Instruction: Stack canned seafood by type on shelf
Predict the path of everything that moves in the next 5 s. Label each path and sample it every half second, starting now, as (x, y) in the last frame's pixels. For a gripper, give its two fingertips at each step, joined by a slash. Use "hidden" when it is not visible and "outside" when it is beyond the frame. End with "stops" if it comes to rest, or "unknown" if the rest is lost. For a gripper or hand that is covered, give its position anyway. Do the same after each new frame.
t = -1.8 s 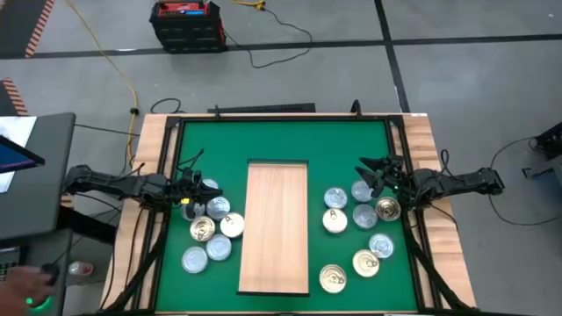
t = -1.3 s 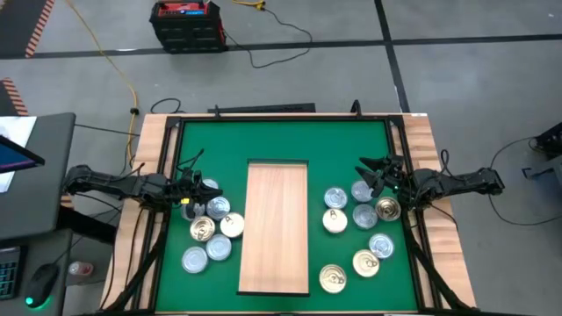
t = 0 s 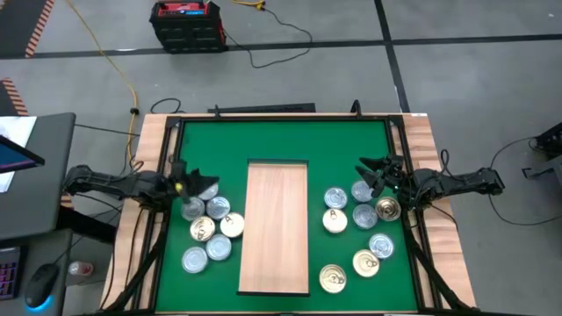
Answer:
robot's left gripper: (219, 179)/(219, 179) (213, 168)/(213, 168) (200, 148)/(200, 148) (206, 135)/(206, 135) (220, 141)/(222, 143) (223, 148)/(224, 150) (223, 150)/(224, 152) (223, 150)/(224, 152) (223, 151)/(224, 152) (222, 147)/(224, 148) (220, 144)/(223, 146)
robot's right gripper: (356, 166)/(360, 158) (373, 148)/(370, 146) (394, 134)/(387, 131) (374, 147)/(381, 142) (353, 177)/(360, 167) (344, 208)/(347, 200) (344, 218)/(346, 213) (346, 218)/(348, 216) (352, 204)/(353, 203) (352, 195)/(355, 191) (340, 213)/(352, 199)

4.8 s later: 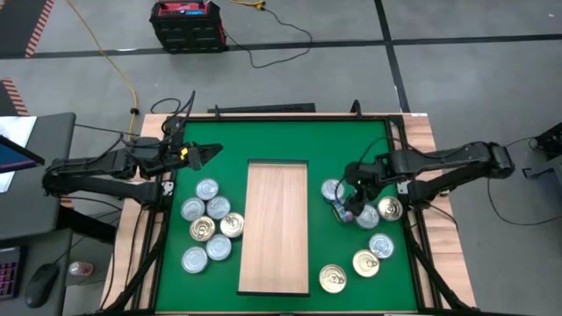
gold-lid seafood can: (342, 212) (342, 217) (343, 222) (342, 222) (326, 199) (288, 183) (278, 189) (280, 194) stops
gold-lid seafood can: (390, 209) (390, 209) (390, 209) (390, 209) (390, 209) (390, 209) (390, 209) (390, 209) (389, 208) (384, 205) (380, 202)
robot's left gripper: (221, 145)/(223, 147) (220, 146)/(224, 148) (223, 155)/(226, 157) (224, 156)/(226, 158) (233, 151)/(236, 154) (230, 166)/(234, 170) (228, 172)/(233, 175) stops
robot's right gripper: (345, 210)/(355, 199) (337, 216)/(352, 202) (334, 219)/(348, 206) (344, 221)/(349, 210) (325, 207)/(321, 194) (285, 193)/(282, 181) (280, 198)/(277, 183) (289, 205)/(285, 189) (319, 190)/(319, 174) (370, 203)/(372, 194) (384, 206)/(385, 199)

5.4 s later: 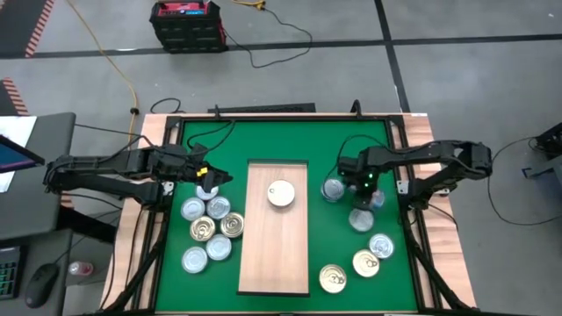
gold-lid seafood can: (376, 200) (376, 197) (376, 194) (377, 197) (381, 200) (384, 202) (377, 199) (356, 198) (329, 198) (302, 199) (288, 197)
silver-lid blue can: (356, 183) (353, 178) (351, 175) (351, 175) (351, 175) (351, 175) (348, 173) stops
robot's left gripper: (229, 174)/(233, 178) (228, 173)/(231, 177) (227, 171)/(231, 175) (227, 169)/(231, 174) (226, 161)/(231, 168) (226, 161)/(231, 167) (226, 160)/(231, 165) (226, 154)/(231, 159) (232, 151)/(236, 156) stops
robot's right gripper: (363, 200)/(365, 195) (360, 184)/(362, 178) (373, 197)/(363, 178) (382, 201)/(370, 183) (381, 203)/(370, 192) (377, 194)/(368, 185) (362, 190)/(354, 181) (332, 199)/(325, 186) (285, 205)/(279, 193) (280, 204)/(275, 192) (279, 214)/(271, 196)

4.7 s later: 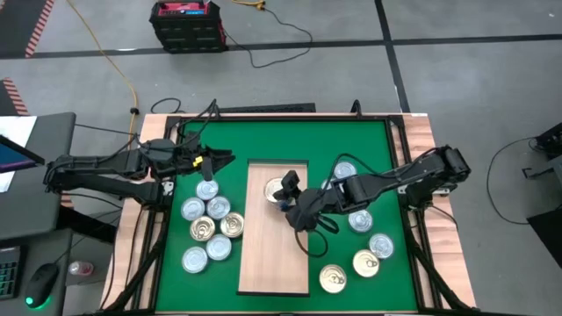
gold-lid seafood can: (291, 199) (287, 195) (283, 190) stops
silver-lid blue can: (345, 172) (345, 172) (345, 172) (345, 172) (345, 172) (345, 172) (349, 170) (356, 167) stops
robot's left gripper: (233, 152)/(236, 156) (233, 155)/(236, 160) (227, 159)/(227, 165) (223, 155)/(224, 161) (223, 155)/(224, 161) (222, 152)/(224, 158) (222, 153)/(224, 159) (222, 153)/(224, 159) (219, 145)/(223, 150) (221, 144)/(226, 149) (223, 152)/(226, 158)
robot's right gripper: (281, 210)/(274, 196) (273, 209)/(267, 188) (303, 180)/(305, 160) (328, 159)/(333, 145) (347, 160)/(354, 150) (351, 171)/(360, 164) (354, 174)/(356, 172) (361, 168)/(361, 168) (363, 150)/(365, 148) (352, 161)/(360, 150) (359, 173)/(367, 163)

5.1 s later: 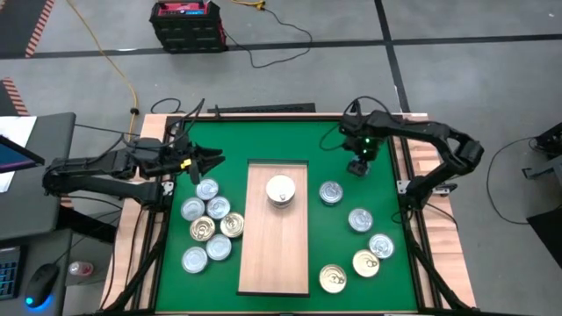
silver-lid blue can: (358, 167) (350, 172) (321, 212) (289, 228) (278, 225) (278, 231) (275, 222) stops
robot's left gripper: (223, 152)/(226, 158) (223, 154)/(226, 160) (225, 150)/(226, 153) (225, 158)/(224, 159) (225, 156)/(224, 157) (225, 158)/(224, 159) (225, 170)/(225, 171) (224, 178)/(223, 180) (224, 179)/(223, 182) (224, 164)/(225, 167) (222, 153)/(225, 157)
robot's right gripper: (357, 173)/(364, 163) (349, 177)/(350, 170) (325, 218)/(320, 207) (290, 236)/(288, 226) (278, 234)/(276, 224) (284, 247)/(281, 229) (282, 237)/(280, 218) (293, 228)/(293, 209) (323, 210)/(327, 194) (335, 189)/(341, 178) (330, 184)/(336, 175)

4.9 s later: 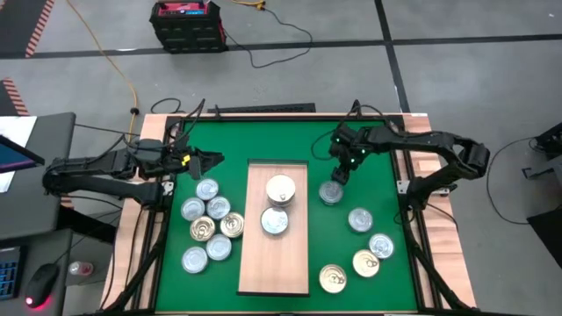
silver-lid blue can: (330, 193) (332, 189) (334, 185) (333, 181) (326, 177) (319, 174) (318, 174) (333, 177) (326, 206) (290, 221) (272, 214)
robot's left gripper: (222, 154)/(225, 158) (221, 152)/(224, 157) (221, 154)/(224, 158) (222, 155)/(225, 160) (222, 156)/(225, 160) (222, 156)/(225, 160) (223, 158)/(225, 162) (223, 159)/(225, 163) (221, 152)/(224, 154) (221, 142)/(222, 145) (222, 159)/(219, 162)
robot's right gripper: (331, 180)/(337, 171) (333, 184)/(336, 180) (339, 183)/(339, 183) (349, 165)/(350, 164) (329, 165)/(334, 156) (317, 171)/(320, 156) (315, 182)/(317, 169) (335, 182)/(335, 175) (332, 210)/(326, 200) (296, 231)/(291, 221) (275, 222)/(271, 213)

